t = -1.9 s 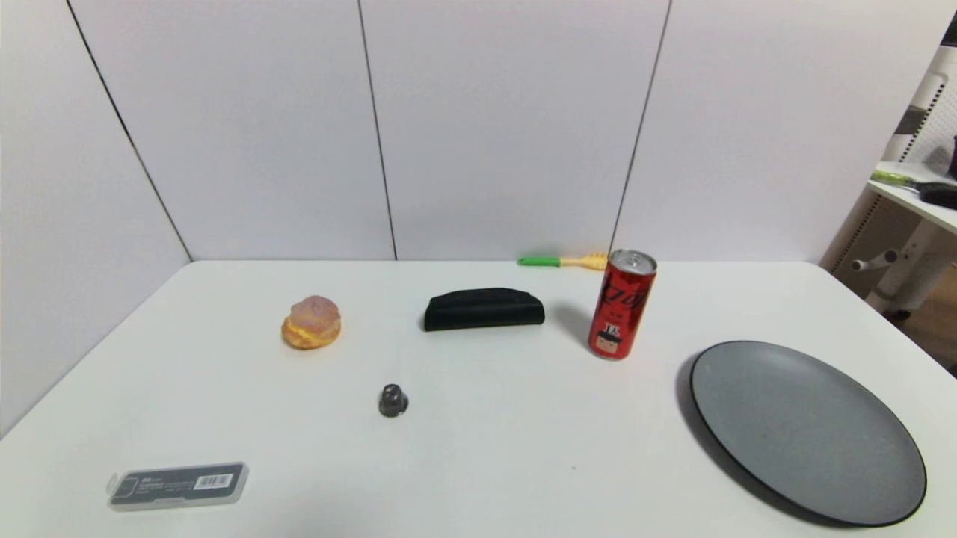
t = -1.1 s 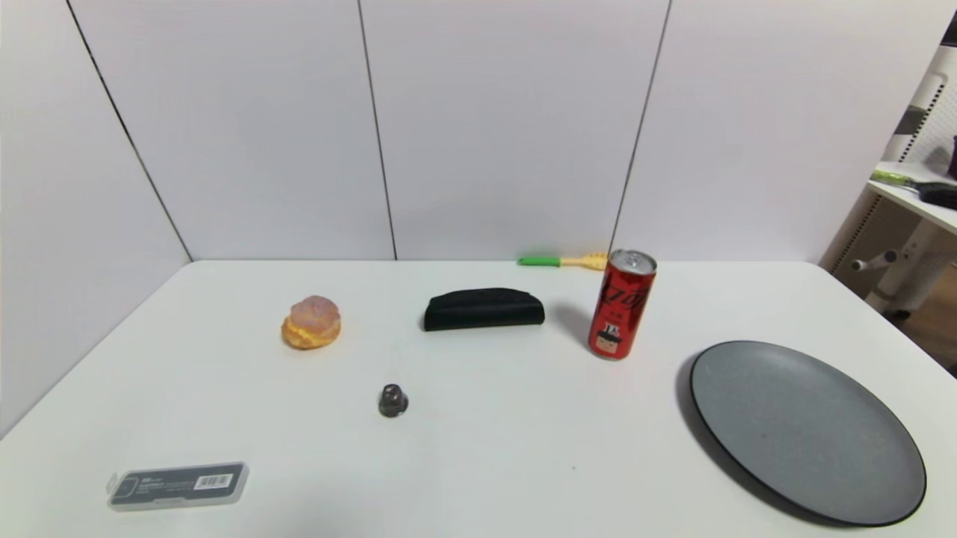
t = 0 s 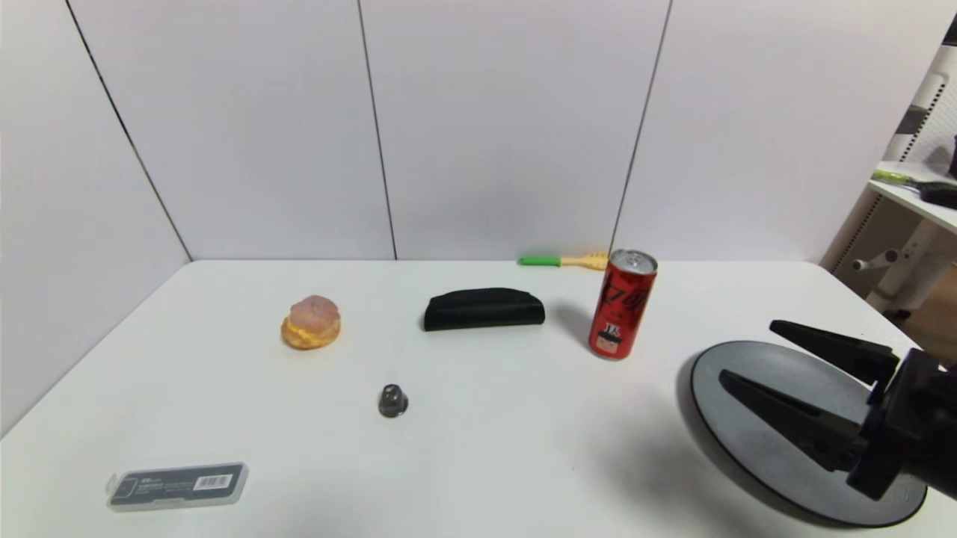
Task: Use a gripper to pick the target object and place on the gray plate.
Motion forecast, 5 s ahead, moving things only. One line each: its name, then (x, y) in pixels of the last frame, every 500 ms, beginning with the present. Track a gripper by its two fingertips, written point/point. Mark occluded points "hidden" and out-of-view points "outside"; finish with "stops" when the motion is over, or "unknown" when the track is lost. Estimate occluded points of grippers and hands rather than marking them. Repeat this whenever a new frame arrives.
red soda can: (622, 305) (622, 305) (622, 305) (622, 305) (622, 305) (623, 304) (628, 300) (634, 296) (674, 295) (750, 311) (786, 329)
robot's right gripper: (722, 366)/(772, 320) (655, 341)/(706, 307) (629, 319)/(681, 292) (611, 303)/(662, 279) (588, 295)/(638, 274) (576, 282)/(625, 262) (586, 276)/(614, 264) (592, 269)/(620, 257) (620, 261)/(650, 249) (699, 274)/(734, 263) (751, 290)/(790, 284)

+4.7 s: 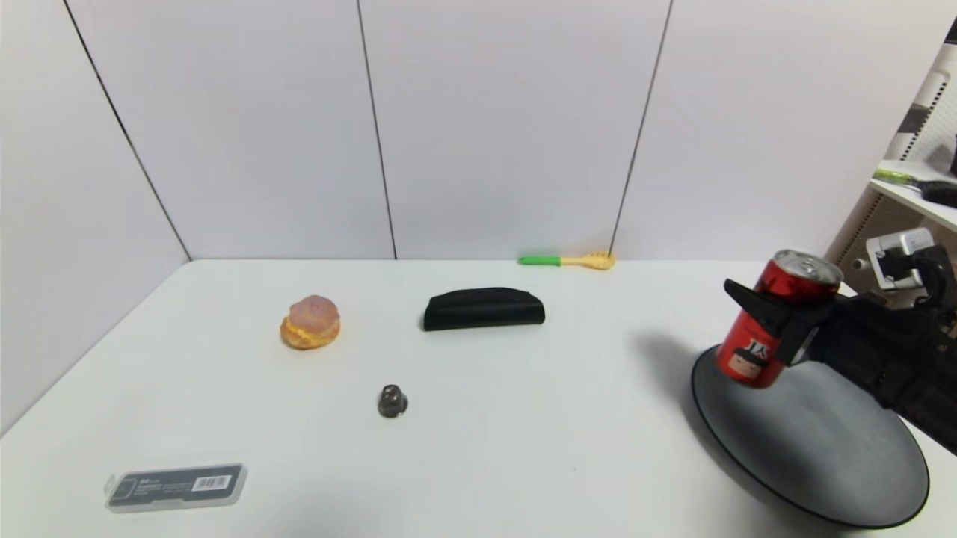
red soda can: (778, 318) (790, 335) (803, 351) (813, 365) stops
robot's right gripper: (723, 277)/(760, 269) (756, 306)/(795, 300) (761, 321)/(800, 316) (760, 325)/(799, 319) (760, 326)/(799, 320) (756, 334)/(807, 326) (781, 329)/(849, 317) (854, 354)/(940, 335) (946, 408)/outside outside outside

